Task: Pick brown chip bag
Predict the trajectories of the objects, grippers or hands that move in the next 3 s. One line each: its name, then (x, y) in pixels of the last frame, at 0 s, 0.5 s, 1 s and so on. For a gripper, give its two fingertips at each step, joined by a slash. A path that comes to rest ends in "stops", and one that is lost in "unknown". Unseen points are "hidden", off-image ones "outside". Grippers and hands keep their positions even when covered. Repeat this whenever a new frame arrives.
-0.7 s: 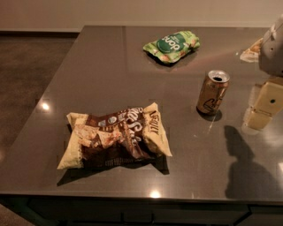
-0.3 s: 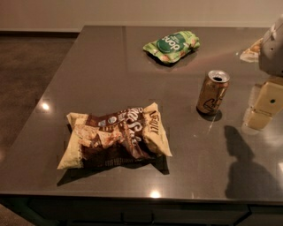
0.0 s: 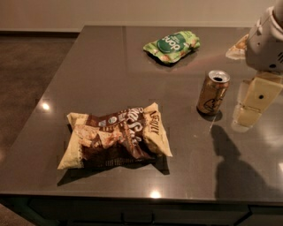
brown chip bag: (115, 137) (115, 137) (115, 137) (115, 137) (115, 137) (114, 136) (111, 132)
robot gripper: (239, 129)/(227, 55) (198, 132)/(187, 61) (170, 141)/(160, 74) (151, 154)/(143, 88) (139, 165)/(132, 102) (133, 159)/(127, 112) (128, 143)/(127, 126)

